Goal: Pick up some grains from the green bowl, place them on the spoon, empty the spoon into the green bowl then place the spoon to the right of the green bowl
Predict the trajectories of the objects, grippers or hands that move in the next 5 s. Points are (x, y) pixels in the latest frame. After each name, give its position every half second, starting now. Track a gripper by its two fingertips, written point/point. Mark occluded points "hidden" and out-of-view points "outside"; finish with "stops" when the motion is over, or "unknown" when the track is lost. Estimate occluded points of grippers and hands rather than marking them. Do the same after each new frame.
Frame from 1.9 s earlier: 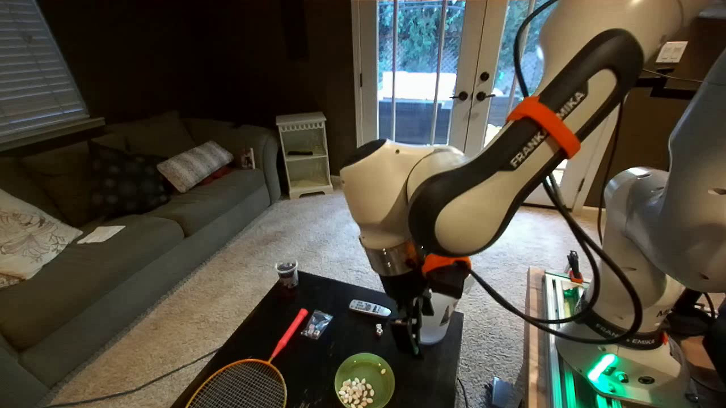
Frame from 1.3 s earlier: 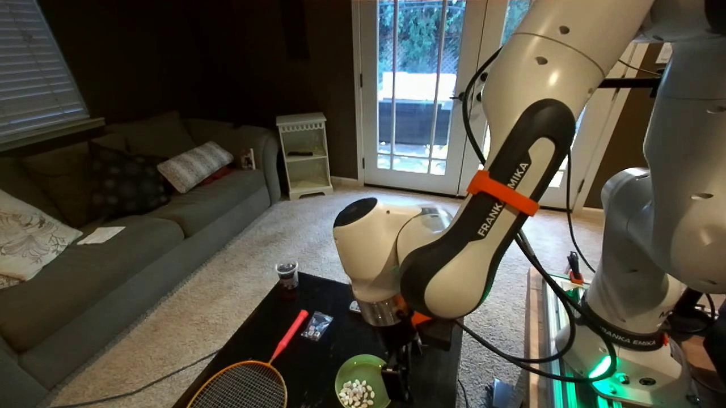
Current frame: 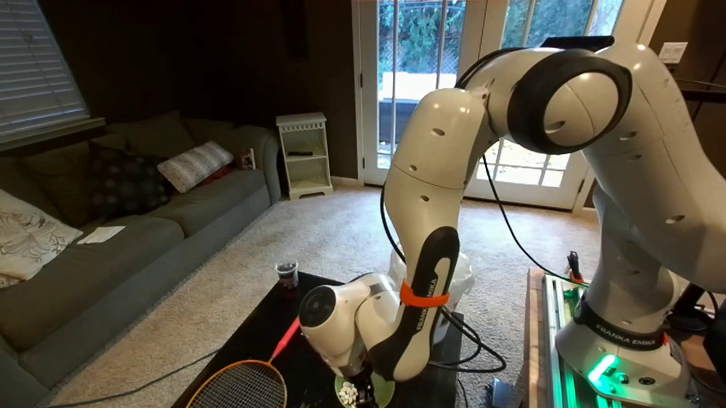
gripper: (369, 364)/(373, 404) (368, 361)/(371, 400) (364, 368)/(366, 404) (368, 373)/(369, 407) (361, 375)/(362, 407) (358, 379)/(359, 402) (359, 388)/(359, 395) (360, 391)/(360, 391) (356, 393)/(356, 394) (354, 403)/(354, 404) outside

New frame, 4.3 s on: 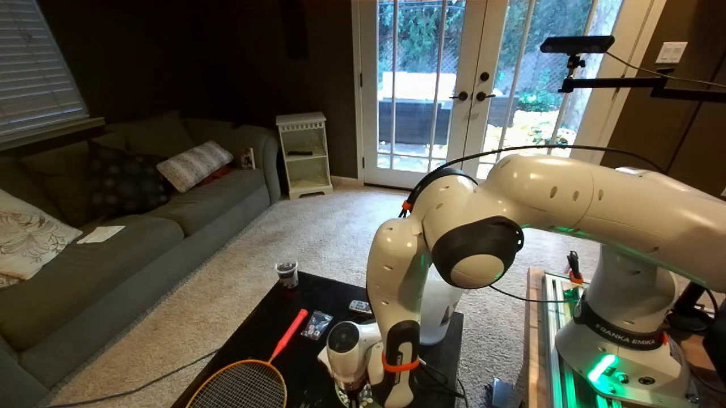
gripper: (354, 397)/(354, 397) outside outside outside (362, 407)/outside (359, 379)/outside (363, 369)/(366, 400) (363, 373)/(365, 401) (364, 382)/(365, 398) (363, 390)/(363, 393) (362, 390)/(362, 391)

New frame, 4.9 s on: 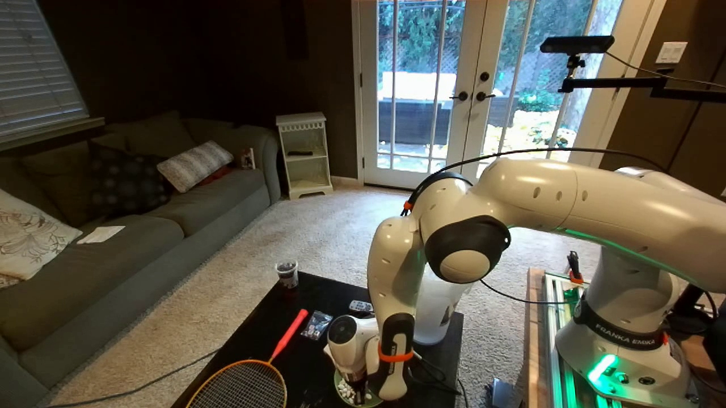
gripper: (362, 390)/(362, 391) (360, 391)/(360, 392) (359, 400)/(359, 401) outside outside outside (357, 405)/outside outside outside outside outside

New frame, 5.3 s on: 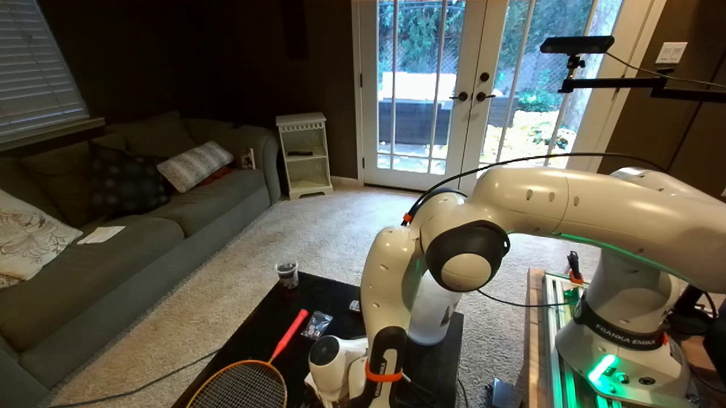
metal spoon: hidden hidden hidden hidden (330, 397) (333, 381) (341, 370) (346, 363) (345, 362) (341, 357) (336, 348)
gripper: outside outside outside outside (334, 393)/(334, 396) (335, 378)/(335, 382) (344, 371)/(344, 374) (351, 365)/(350, 368) (350, 365)/(349, 368) (344, 359)/(343, 362) (337, 349)/(336, 352)

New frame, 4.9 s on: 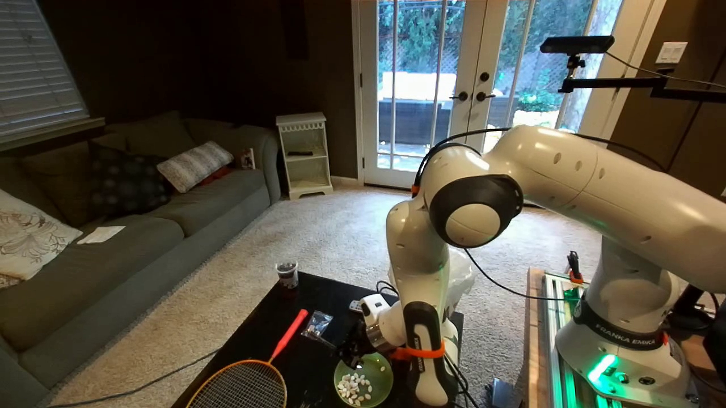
metal spoon: (337, 349) (327, 337) (313, 325) (311, 321) (318, 321) (324, 322) (332, 323) (340, 325) (353, 344) (367, 364) (381, 382)
gripper: (338, 351)/(337, 354) (333, 342)/(332, 345) (311, 327)/(310, 330) (311, 325)/(310, 328) (328, 327)/(327, 329) (328, 326)/(327, 328) (329, 328)/(327, 330) (341, 330)/(340, 332) (353, 345)/(351, 347) (365, 366)/(364, 369) (382, 382)/(381, 385)

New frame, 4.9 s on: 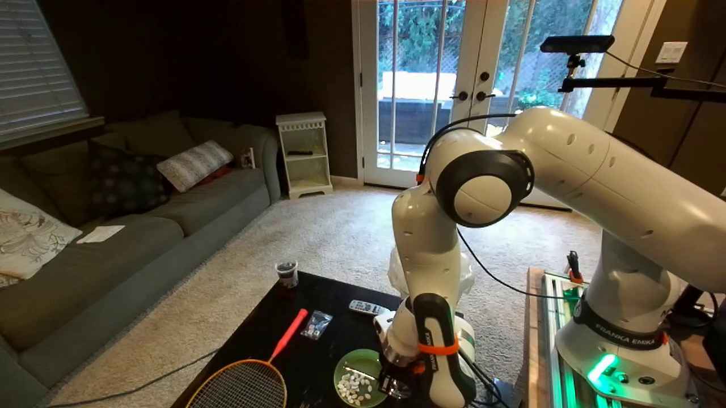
metal spoon: (379, 382) (392, 384) (396, 379) (401, 376) (405, 377) (408, 378) stops
gripper: (379, 380)/(378, 383) (395, 385)/(394, 388) (400, 380)/(399, 383) (403, 379)/(402, 381) (406, 379)/(405, 381) (410, 379)/(408, 381) (412, 382)/(410, 383) (411, 384)/(409, 385) (411, 385)/(408, 387) (414, 381)/(401, 391) (412, 372)/(392, 390)

